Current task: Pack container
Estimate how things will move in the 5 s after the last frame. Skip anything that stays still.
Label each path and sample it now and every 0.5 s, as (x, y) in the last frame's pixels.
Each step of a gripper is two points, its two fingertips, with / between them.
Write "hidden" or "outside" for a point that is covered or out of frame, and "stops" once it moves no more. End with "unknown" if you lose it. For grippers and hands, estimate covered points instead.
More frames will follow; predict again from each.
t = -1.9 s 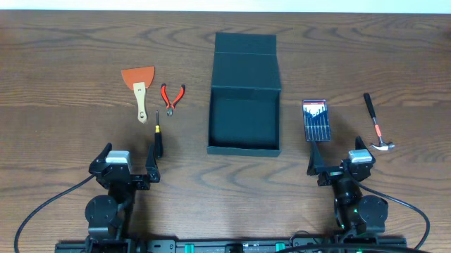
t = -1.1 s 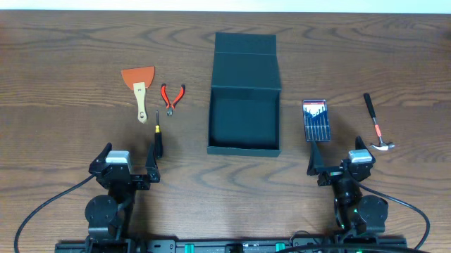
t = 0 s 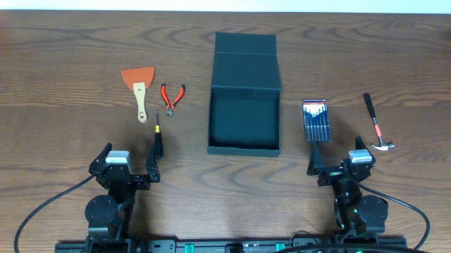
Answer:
robot's right gripper: (313, 142)/(350, 139) (317, 141)/(352, 142) (321, 116)/(360, 115) (321, 97)/(359, 95) (318, 119)/(353, 115) (308, 119)/(341, 119) (308, 126)/(340, 128) (305, 121)/(337, 123) (301, 124)/(332, 125) (300, 122)/(330, 123) (306, 122)/(324, 122)

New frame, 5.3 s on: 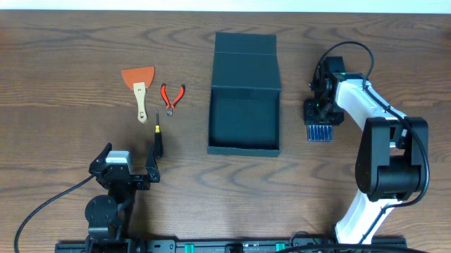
blue precision screwdriver set case: (319, 120) (319, 120) (321, 116) (323, 105) (326, 82) (295, 71) (256, 86) (246, 94) (244, 106) (242, 117) (245, 132)
robot's right gripper: (307, 122)/(323, 122) (307, 123)/(323, 123) (308, 124)/(324, 124) (311, 108)/(327, 108) (312, 83)/(329, 82) (281, 77)/(299, 69) (246, 95)/(258, 81) (241, 101)/(251, 85) (239, 116)/(246, 102) (237, 127)/(244, 115) (241, 143)/(247, 131)

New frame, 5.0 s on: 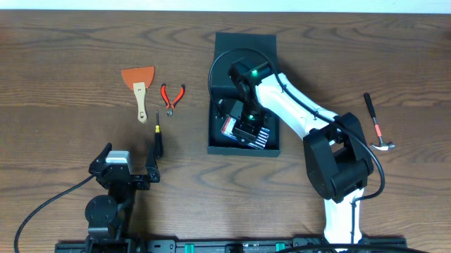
robot's right gripper: (241, 143)/(247, 131) (241, 145)/(247, 133) (239, 148)/(247, 131) (234, 138)/(244, 121) (240, 95)/(260, 83) (298, 88)/(328, 84) (342, 91)/(375, 93) (375, 81)/(420, 87) (395, 95)/(441, 103) (361, 125)/(399, 133) (368, 134)/(406, 143)

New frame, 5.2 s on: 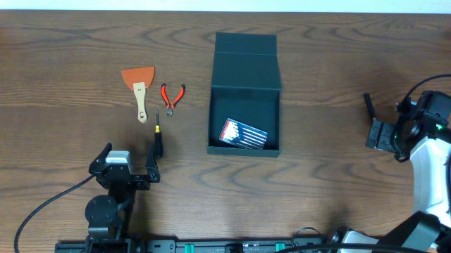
small claw hammer with black and red handle: (377, 124) (377, 124) (377, 124) (377, 124) (377, 124) (377, 124) (375, 123) (369, 119) (366, 116) stops
robot's right gripper: (372, 137)/(409, 148) (361, 143)/(395, 150) (362, 142)/(395, 148) (364, 143)/(397, 149) (363, 140)/(393, 146) (364, 140)/(389, 145) (361, 139)/(385, 144) (350, 136)/(375, 139) (348, 135)/(372, 138) (350, 135)/(369, 138) (352, 135)/(368, 138)

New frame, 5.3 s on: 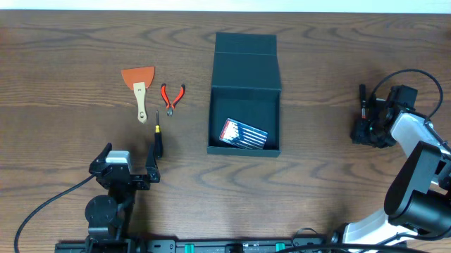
small claw hammer with black and red handle: (364, 115) (364, 116) (363, 115) (365, 109) (364, 87) (336, 67) (291, 68) (261, 85) (255, 99) (253, 103) (250, 105)
robot's right gripper: (352, 135)/(367, 138) (352, 135)/(366, 138) (351, 135)/(365, 138) (355, 128)/(369, 131) (356, 105)/(371, 107) (329, 87)/(344, 85) (286, 93)/(300, 88) (261, 111)/(272, 102) (264, 122)/(275, 113) (265, 126)/(275, 117) (258, 127)/(268, 117)

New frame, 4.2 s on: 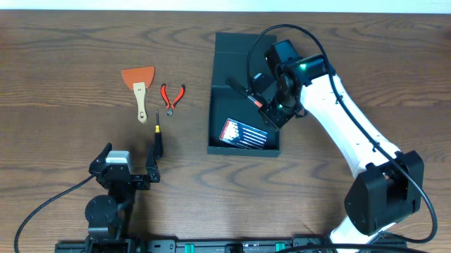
small claw hammer with black and red handle: (256, 102) (251, 104) (249, 106) (248, 113) (247, 115) (246, 114) (244, 118) stops
robot's right gripper: (265, 125)/(276, 115) (260, 127)/(270, 117) (258, 129)/(268, 118) (258, 136)/(267, 127) (257, 137)/(267, 127) (255, 135)/(265, 126) (253, 138)/(263, 129) (250, 139)/(263, 127) (241, 90)/(259, 77) (311, 67)/(344, 66) (347, 66)/(388, 73)

